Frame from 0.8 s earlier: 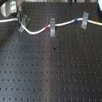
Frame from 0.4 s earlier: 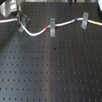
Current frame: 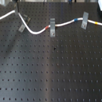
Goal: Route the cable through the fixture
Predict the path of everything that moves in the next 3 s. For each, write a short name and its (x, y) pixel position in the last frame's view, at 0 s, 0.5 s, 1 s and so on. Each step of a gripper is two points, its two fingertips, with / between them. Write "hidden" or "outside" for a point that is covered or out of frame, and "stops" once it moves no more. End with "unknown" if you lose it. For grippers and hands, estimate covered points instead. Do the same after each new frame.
white cable with colored bands: (46, 29) (45, 31) (44, 30) (44, 28) (43, 29) (44, 29) (45, 29)
robot gripper: (17, 15)/(18, 13) (19, 15)/(20, 13) (20, 13)/(20, 11) (18, 10)/(18, 8) (18, 12)/(19, 10) (19, 15)/(19, 13) (19, 18)/(19, 16)

